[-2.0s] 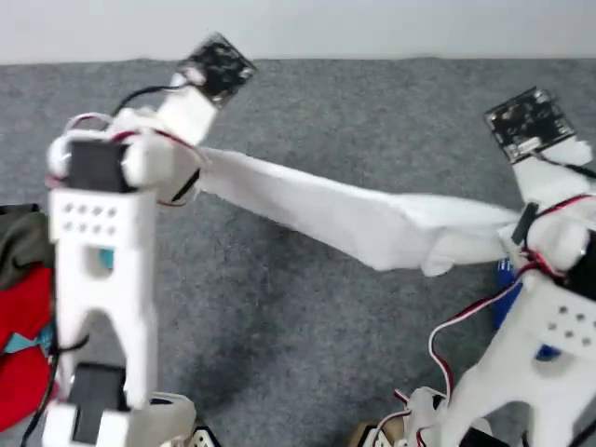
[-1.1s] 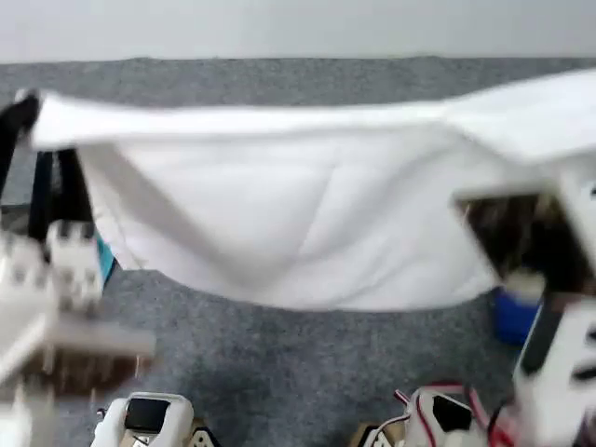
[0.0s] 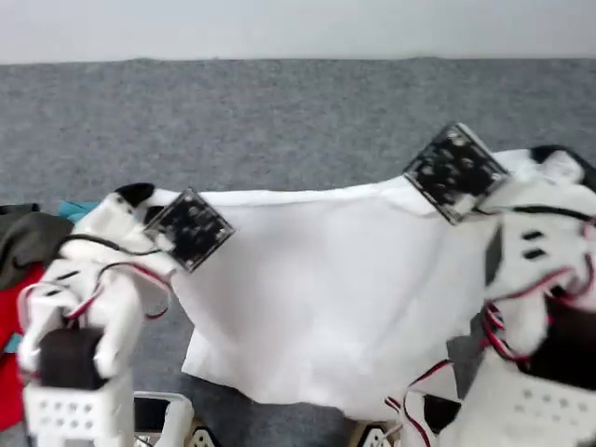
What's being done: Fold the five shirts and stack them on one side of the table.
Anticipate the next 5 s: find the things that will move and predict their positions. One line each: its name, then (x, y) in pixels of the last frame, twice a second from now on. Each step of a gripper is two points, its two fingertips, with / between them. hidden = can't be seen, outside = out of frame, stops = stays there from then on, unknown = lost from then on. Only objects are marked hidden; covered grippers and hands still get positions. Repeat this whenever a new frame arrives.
white printed T-shirt: (335, 289) (326, 265) (317, 237) (321, 200) (321, 200) (325, 227) (327, 251) (324, 256) (321, 261) stops
left gripper: (151, 188)/(156, 203) (160, 169)/(166, 183) (155, 115)/(160, 127) (166, 88)/(171, 98) (164, 103)/(171, 113) (166, 169)/(171, 177) (168, 226)/(171, 234) (168, 241)/(172, 248) (165, 253)/(164, 258) (148, 252)/(124, 251) (161, 242)/(131, 238)
right gripper: (527, 163)/(535, 150) (481, 125)/(490, 110) (464, 95)/(471, 80) (451, 43)/(458, 28) (439, 57)/(448, 45) (438, 124)/(446, 118) (437, 192)/(444, 190) (433, 243)/(441, 244) (430, 282)/(440, 286) (429, 272)/(454, 280) (411, 255)/(441, 254)

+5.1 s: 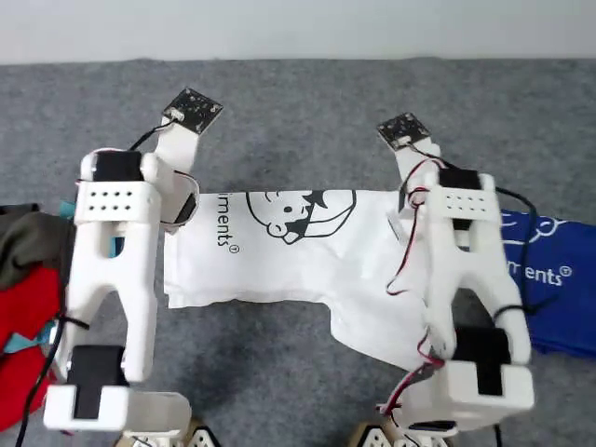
white printed T-shirt: (321, 261) (321, 261) (321, 261) (321, 261) (321, 261) (316, 256) (311, 251) (308, 247) stops
left gripper: (166, 240)/(135, 235) (188, 246)/(160, 240) (257, 283)/(236, 276) (327, 321)/(312, 311) (396, 359)/(387, 346) (393, 322)/(385, 312) (389, 285)/(383, 278) (385, 256)/(379, 250) (379, 239)/(372, 234) (364, 237)/(348, 220) (353, 244)/(332, 222)

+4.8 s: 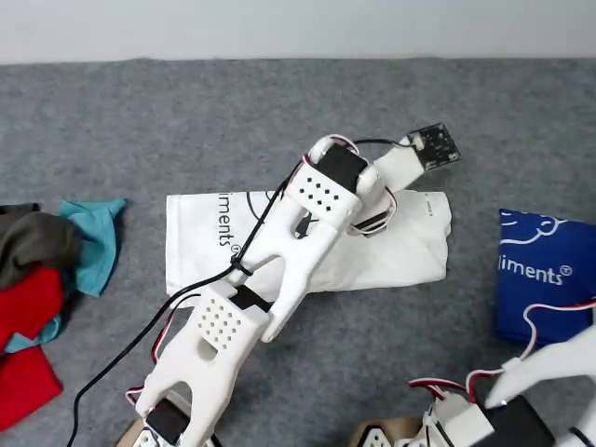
white printed T-shirt: (305, 244) (305, 244) (305, 244) (305, 244) (305, 244) (304, 244) (300, 244) (297, 244) (294, 244) (292, 243) (316, 243)
left gripper: (359, 233)/(340, 214) (345, 261)/(321, 235) (333, 272)/(310, 245) (281, 239)/(255, 222) (229, 235)/(188, 224) (199, 249)/(150, 240) (192, 250)/(156, 243) (185, 251)/(163, 247) (186, 245)/(172, 241) (188, 237)/(182, 233) (257, 235)/(250, 230)

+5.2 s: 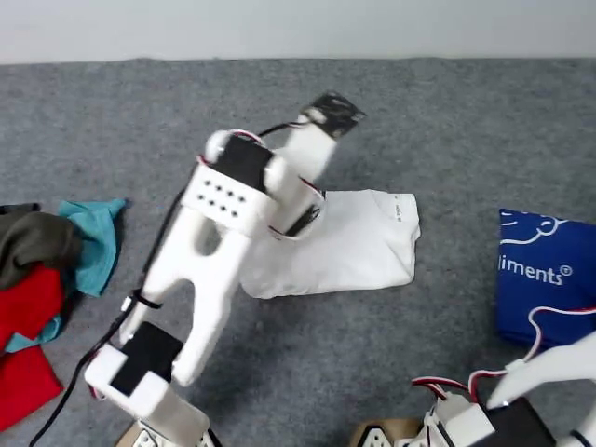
white printed T-shirt: (326, 243) (342, 242) (342, 242) (343, 242) (343, 244) stops
left gripper: (284, 235)/(277, 229) (342, 241)/(335, 235) (325, 220)/(313, 212) (309, 198)/(291, 189) (318, 210)/(300, 199) (334, 231)/(317, 217) (322, 249)/(306, 233) (202, 254)/(183, 244) (82, 259)/(60, 255) (34, 261)/(11, 259) (37, 265)/(15, 263)
right gripper: outside outside outside outside outside outside outside outside (395, 214)/(419, 212) (391, 209)/(415, 207) (389, 209)/(405, 208)

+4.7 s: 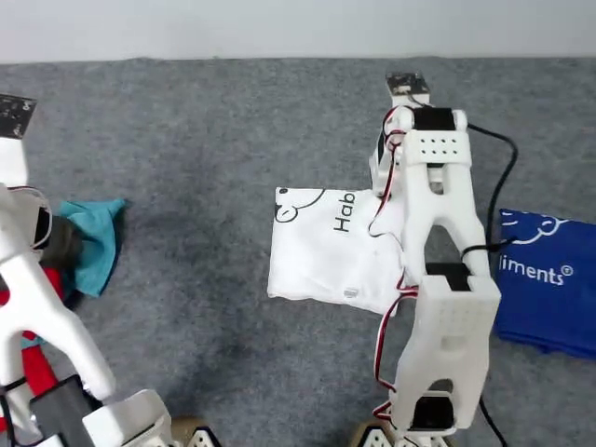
white printed T-shirt: (343, 248) (343, 248) (345, 243) (346, 239) (348, 235) (348, 235) (346, 239) stops
left gripper: (34, 261)/(11, 259) (39, 268)/(17, 266) (39, 269)/(17, 267) (39, 269)/(17, 268) (39, 270)/(17, 268) (15, 290)/(3, 288) (8, 297)/(0, 295) stops
right gripper: (388, 207)/(412, 205) (389, 210)/(400, 210) (379, 210)/(394, 208) (369, 210)/(387, 206) (359, 210)/(380, 205) (307, 265)/(326, 255) (297, 277)/(317, 266) (348, 254)/(380, 247) (369, 248)/(414, 244) (371, 252)/(419, 250) (378, 256)/(423, 259)

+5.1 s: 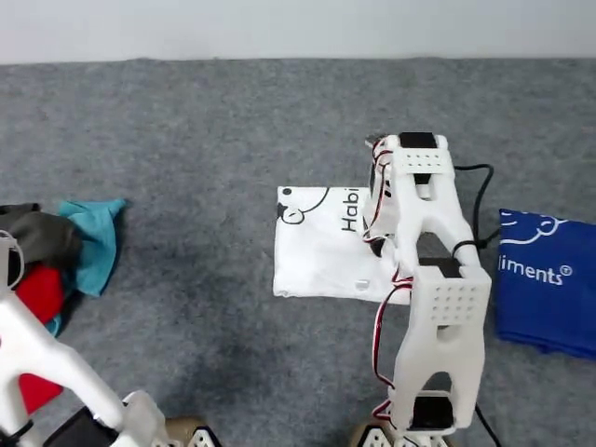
white printed T-shirt: (347, 243) (376, 221) (382, 216) (382, 215) (382, 213) (380, 214) (379, 215) (379, 214) (377, 207) stops
right gripper: (380, 257)/(424, 261) (419, 217)/(455, 234) (417, 204)/(454, 221) (406, 198)/(446, 213) (395, 191)/(438, 205) (375, 201)/(419, 223) (369, 210)/(414, 237) (369, 210)/(419, 233) (375, 210)/(399, 218) (376, 210)/(392, 215) (375, 210)/(389, 214)

